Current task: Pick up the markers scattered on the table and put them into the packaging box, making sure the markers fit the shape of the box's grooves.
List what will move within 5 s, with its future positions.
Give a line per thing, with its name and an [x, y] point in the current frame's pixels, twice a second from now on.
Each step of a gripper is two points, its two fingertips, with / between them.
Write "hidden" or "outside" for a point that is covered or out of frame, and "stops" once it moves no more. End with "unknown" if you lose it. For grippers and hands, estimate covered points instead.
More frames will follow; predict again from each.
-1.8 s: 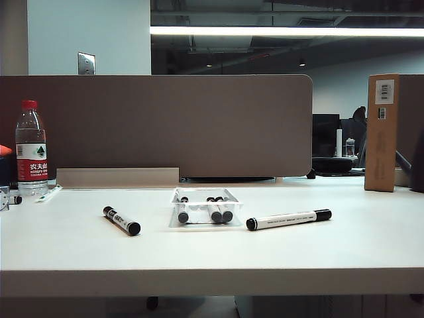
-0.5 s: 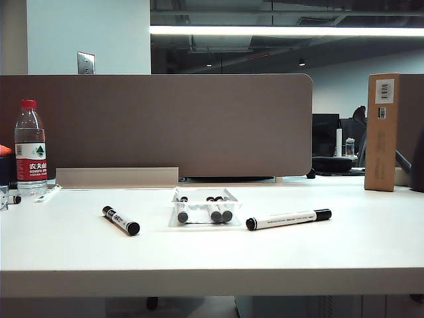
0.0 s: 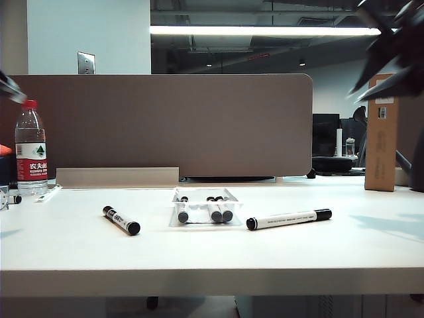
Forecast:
white marker with black cap: [289, 219] [289, 219] [288, 219] [280, 218] [285, 218] [298, 219] [268, 206] [216, 187] [208, 192] [205, 202] [204, 210]
robot's left gripper: [12, 90]/[14, 88] [87, 145]/[89, 143] [104, 149]/[106, 147] [104, 150]/[106, 148] [104, 150]/[106, 148] [104, 150]/[106, 148] [104, 150]/[106, 148] [102, 153]/[104, 151] [100, 157]/[102, 155] [74, 178]/[89, 169] [87, 200]/[134, 174]
robot's right gripper: [355, 91]/[361, 97] [294, 179]/[310, 189] [293, 200]/[323, 215] [284, 203]/[309, 217] [287, 215]/[302, 222] [295, 217]/[303, 221] [279, 179]/[282, 181] [208, 174]/[211, 176] [201, 172]/[204, 176] [195, 160]/[206, 170] [213, 123]/[223, 135]

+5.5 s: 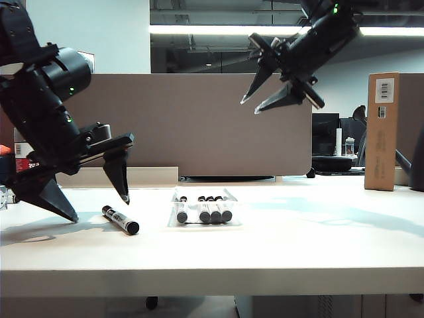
white marker with black cap: [121, 221] [114, 221] [108, 222] [104, 222] [82, 224] [91, 208] [128, 182] [177, 163] [189, 185] [187, 190] [190, 193]
robot's left gripper: [75, 221]/[126, 204] [81, 220]/[122, 209] [78, 222]/[111, 214] [82, 226]/[109, 220] [90, 224]/[101, 221] [101, 216]/[106, 215] [135, 172]/[140, 170] [179, 157]/[183, 154] [184, 180]/[197, 167] [179, 179]/[205, 153] [184, 179]/[210, 150]
robot's right gripper: [245, 98]/[256, 109] [248, 103]/[260, 113] [249, 104]/[260, 115] [249, 106]/[261, 116] [250, 104]/[262, 115] [250, 104]/[262, 115] [250, 104]/[262, 115] stops

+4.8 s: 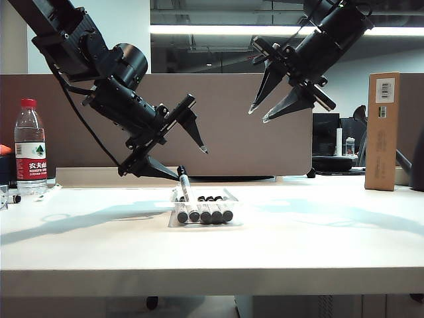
white marker with black cap: [187, 193] [193, 191] [199, 189] [197, 198] stops
robot's left gripper: [179, 180]/[206, 153] [191, 171]/[203, 159] [186, 178]/[207, 155] [180, 183]/[213, 150] [175, 162]/[205, 128] [180, 136]/[182, 134] [136, 91]/[138, 90] outside outside outside outside
robot's right gripper: [253, 108]/[265, 118] [252, 107]/[264, 117] [252, 107]/[264, 117] [252, 107]/[264, 117] [252, 107]/[264, 117] [254, 111]/[258, 115] [244, 120]/[245, 121] [202, 111]/[203, 112] [217, 35]/[217, 36] [280, 8]/[281, 8] outside

